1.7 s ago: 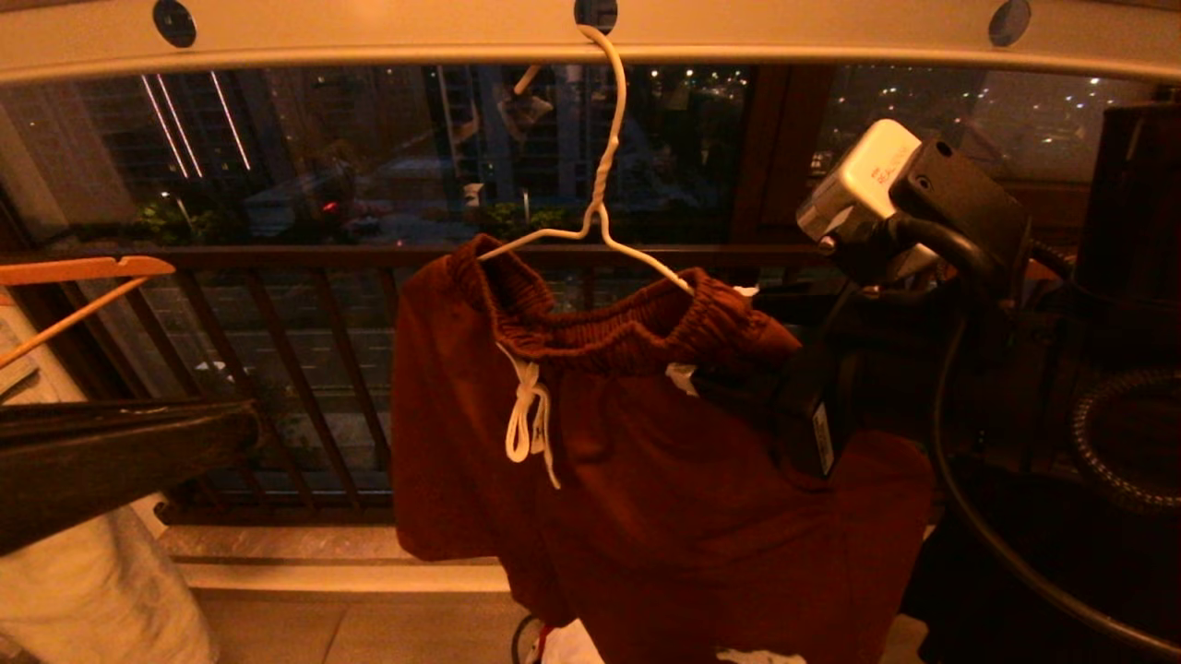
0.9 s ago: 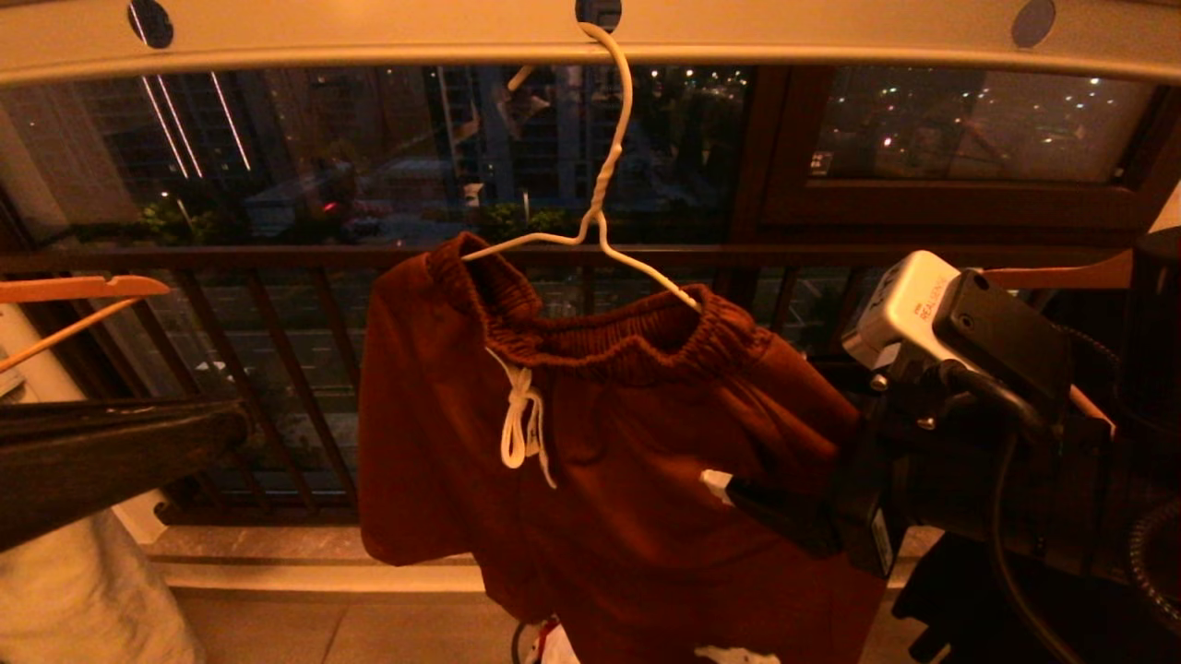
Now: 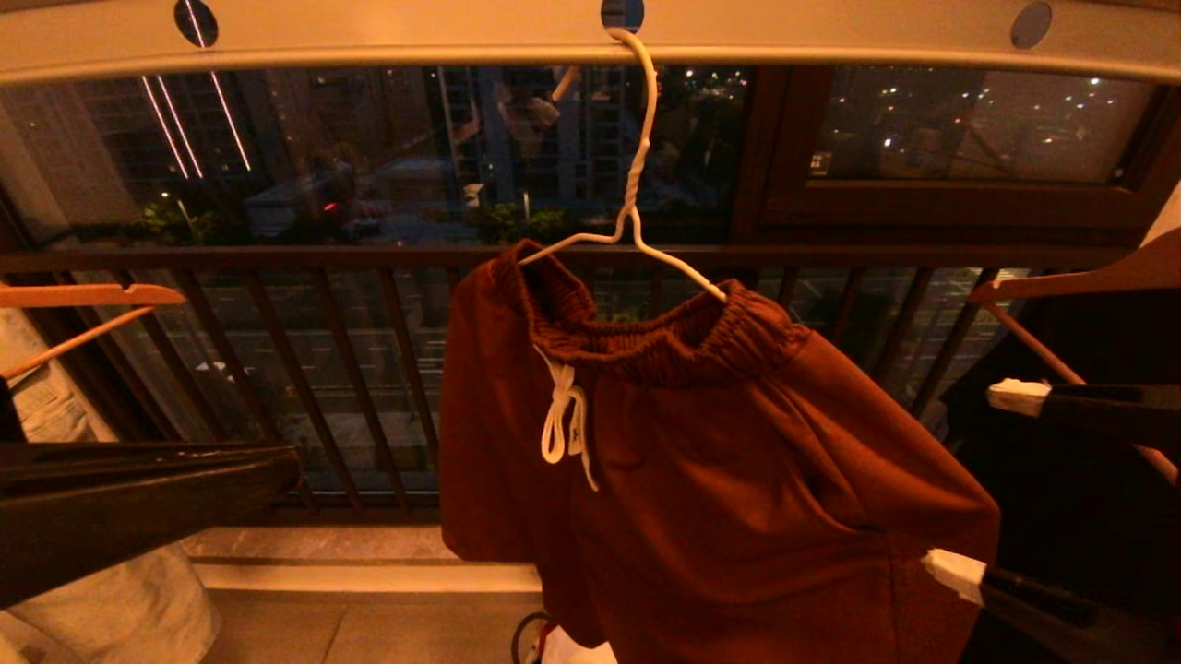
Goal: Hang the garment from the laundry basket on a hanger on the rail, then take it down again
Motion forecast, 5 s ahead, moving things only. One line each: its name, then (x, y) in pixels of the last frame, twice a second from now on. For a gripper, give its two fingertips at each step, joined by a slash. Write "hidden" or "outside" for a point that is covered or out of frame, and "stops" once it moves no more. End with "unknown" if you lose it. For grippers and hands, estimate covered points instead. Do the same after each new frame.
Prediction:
dark red drawstring shorts: (705, 483) (670, 476) (663, 476) (658, 476) (658, 475) (665, 472) (661, 470) (648, 461) (674, 465) (690, 469) (697, 469)
white wire hanger: (627, 231) (608, 224) (602, 226) (597, 229) (600, 230) (609, 228) (615, 225) (608, 224) stops
robot's left gripper: (290, 451)/(289, 456) (310, 448)/(310, 452) (319, 425)/(319, 429) (334, 426)/(334, 430) (352, 430)/(352, 434) (409, 439)/(411, 442) (570, 577)/(573, 582) (705, 567)/(709, 571) (721, 552)/(725, 556) (725, 536)/(729, 540) (701, 519)/(706, 523)
robot's right gripper: (927, 549)/(991, 391) (1106, 562)/(1134, 432) (1074, 524)/(1075, 521) outside/(1045, 597) outside/(957, 557) outside/(918, 528) outside/(955, 494) outside/(961, 489) outside/(939, 535) outside/(883, 531) (798, 610)/(825, 532)

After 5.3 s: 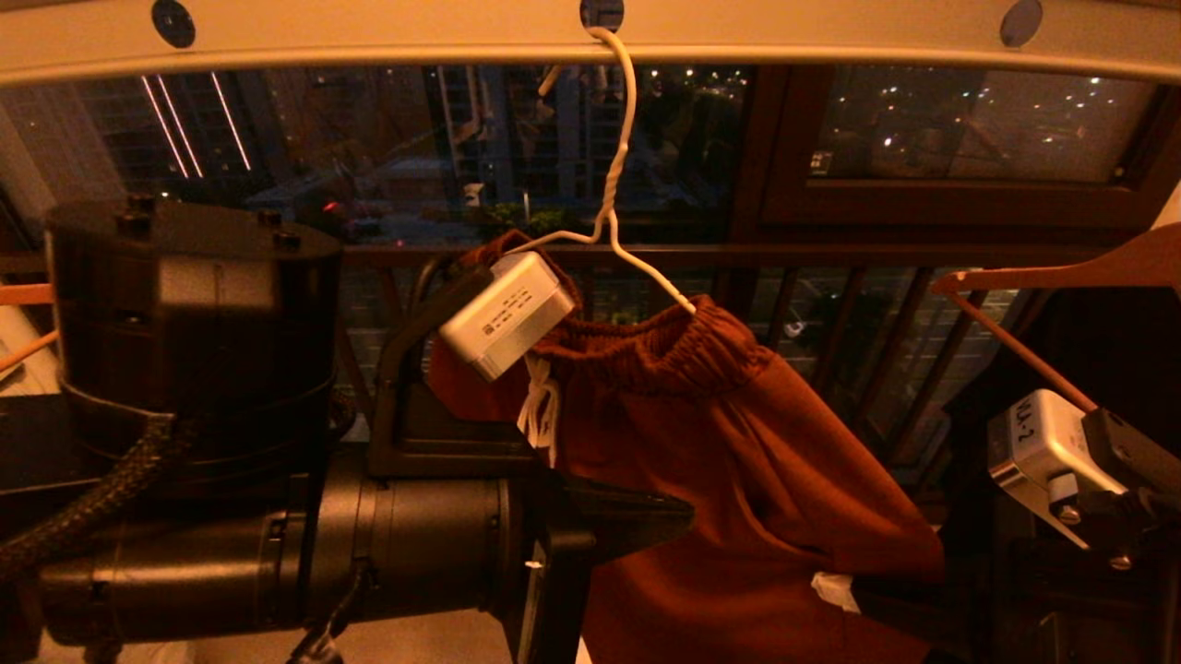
dark red drawstring shorts: (694, 470) (683, 477) (674, 482) (675, 483) (695, 486) (693, 482) (683, 476) (687, 479) (720, 498) (699, 495) (669, 481)
white wire hanger: (607, 232) (631, 239) (650, 248) (651, 251) (623, 243) (612, 237) (608, 233) (620, 237) (662, 255) (642, 249) (611, 238)
robot's left gripper: (690, 511)/(694, 515) (589, 468)/(593, 471) (534, 432)/(538, 435) (524, 427)/(528, 430) (523, 429)/(526, 432) (518, 474)/(521, 478) (489, 463)/(492, 465) (352, 479)/(355, 481) (141, 478)/(145, 479) (1, 562)/(5, 562) outside
robot's right gripper: (815, 575)/(817, 572) (828, 613)/(829, 610) (842, 642)/(843, 638) (842, 637)/(843, 634) (842, 658)/(861, 582) (934, 632)/(965, 498) (1106, 546)/(1117, 474) outside outside outside outside

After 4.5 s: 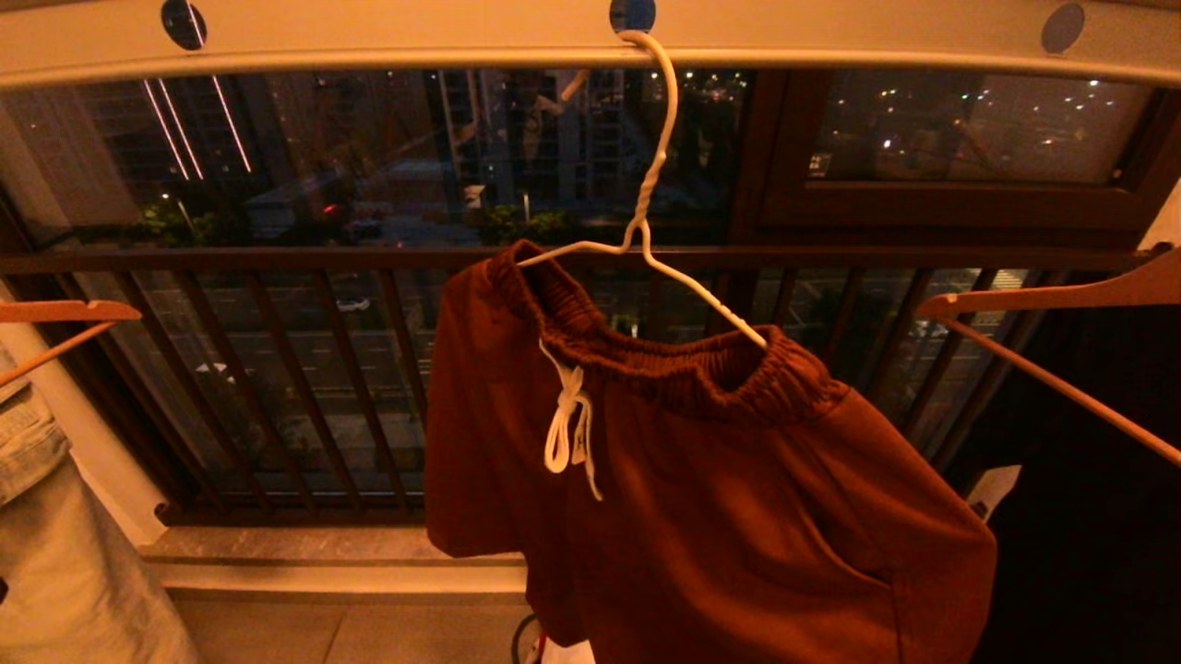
dark red drawstring shorts: (697, 494) (667, 480) (637, 465) (656, 469) (695, 487) (705, 493) (693, 488) (655, 473) (644, 466) (662, 476) (689, 490)
white wire hanger: (640, 249) (609, 237) (578, 225) (601, 231) (638, 245) (646, 251) (626, 245) (595, 233) (591, 228) (611, 236) (640, 248)
robot's left gripper: outside/(1, 573) outside outside outside outside stops

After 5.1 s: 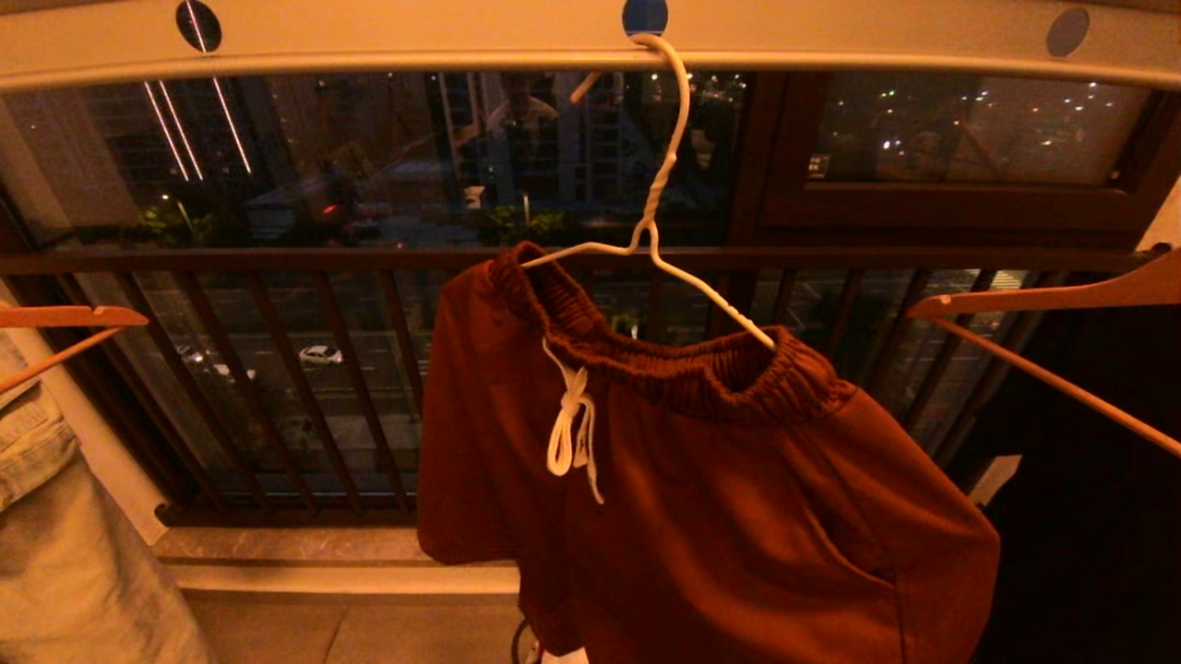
dark red drawstring shorts: (696, 494) (690, 491) (668, 482) (650, 471) (666, 473) (687, 485) (700, 494) (684, 490) (659, 477) (650, 467) (648, 460)
white wire hanger: (648, 251) (630, 246) (607, 239) (592, 230) (606, 231) (630, 241) (643, 250) (623, 246) (598, 234) (592, 226) (592, 221)
robot's right gripper: outside outside outside (1139, 294)/(1139, 293) (983, 239)/(985, 237) (815, 224)/(860, 196) (679, 239)/(759, 196) (591, 244)/(693, 192) (525, 249)/(638, 197) (512, 242)/(602, 200) (554, 207)/(558, 205)

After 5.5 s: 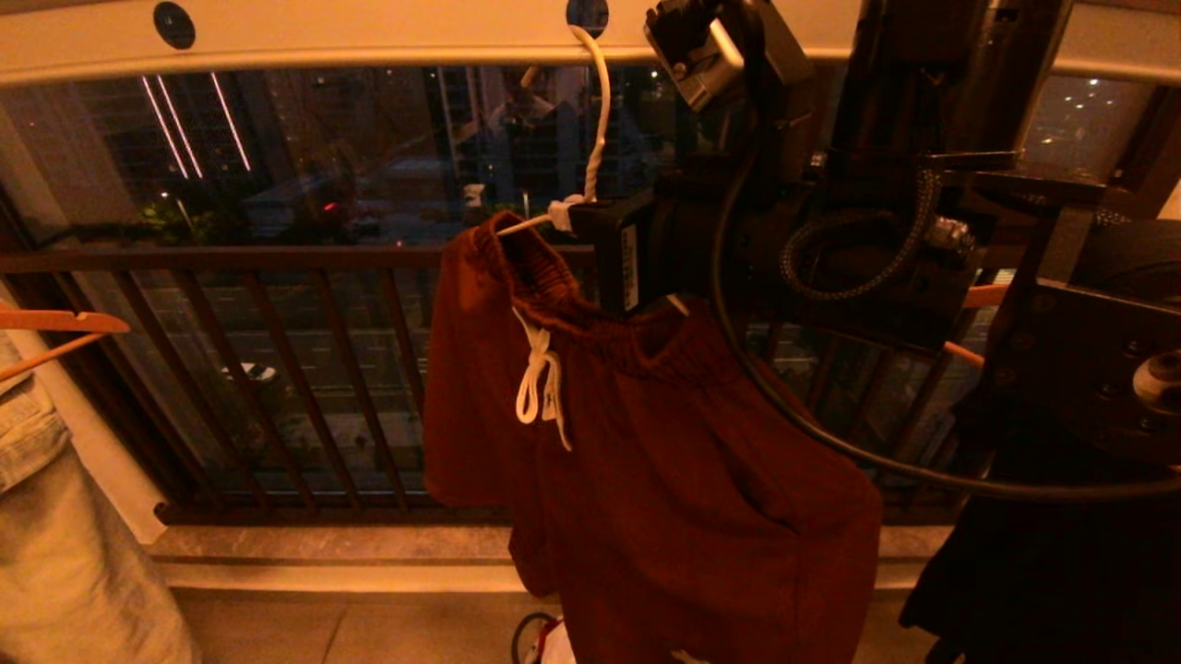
dark red drawstring shorts: (653, 457) (662, 455) (674, 453) (690, 452) (705, 453) (715, 455) (720, 457) (695, 459) (690, 462) (696, 455) (701, 450)
white wire hanger: (590, 218) (599, 212) (611, 207) (627, 202) (639, 200) (647, 200) (650, 202) (630, 211) (622, 221) (630, 203) (640, 192)
robot's right gripper: (553, 204)/(558, 202) (563, 195)/(567, 194) (574, 196)/(579, 194) (588, 183)/(593, 181) (605, 177)/(610, 175) (618, 179)/(622, 177) (609, 180)/(614, 178) (590, 194)/(594, 192) (584, 196)/(589, 194) (585, 185)/(590, 183) (598, 171)/(604, 169)

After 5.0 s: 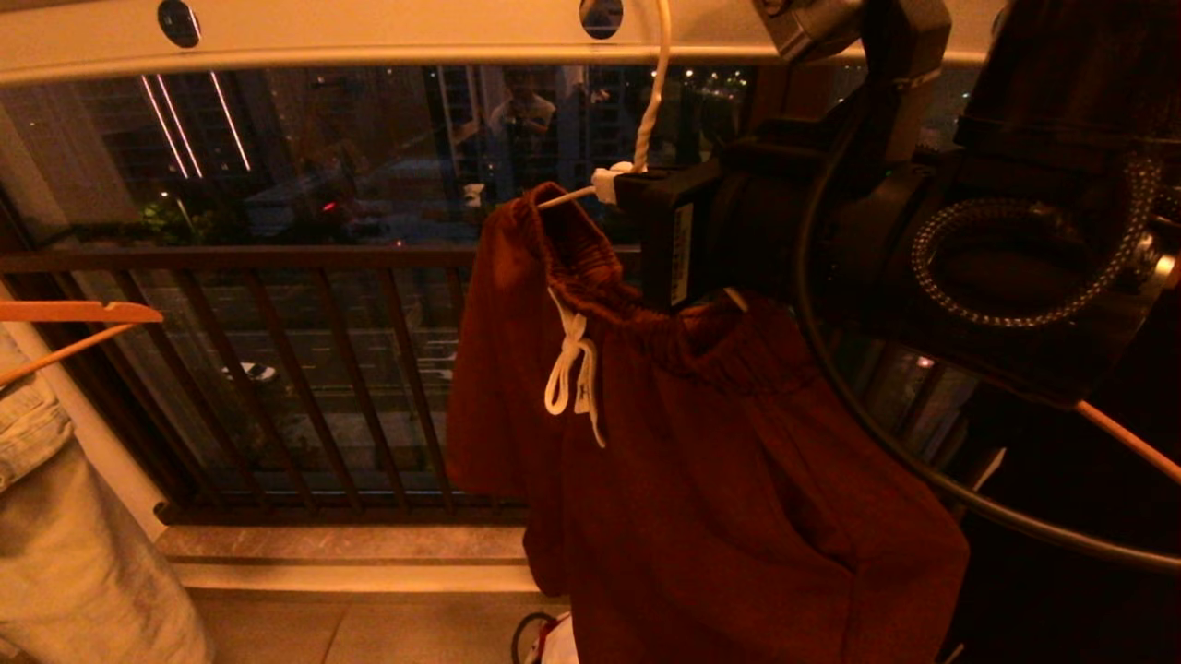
dark red drawstring shorts: (701, 450) (729, 453) (749, 452) (787, 458) (808, 476) (776, 528) (754, 553) (745, 559) (735, 560) (725, 551) (715, 541)
white wire hanger: (640, 192) (666, 192) (697, 184) (734, 191) (761, 217) (744, 303) (729, 352) (720, 369) (712, 381) (705, 380) (698, 379)
robot's left gripper: outside outside outside outside outside outside outside outside (192, 583)/(195, 587) (390, 522)/(392, 524) (511, 475)/(514, 476)
robot's right gripper: (598, 171)/(604, 169) (623, 167)/(628, 165) (652, 160)/(658, 158) (686, 164)/(691, 162) (712, 172)/(717, 170) (679, 279)/(684, 275) (689, 345)/(692, 342) (691, 366)/(694, 363) (682, 364)/(685, 362) (683, 353)/(686, 351) (672, 353)/(675, 351)

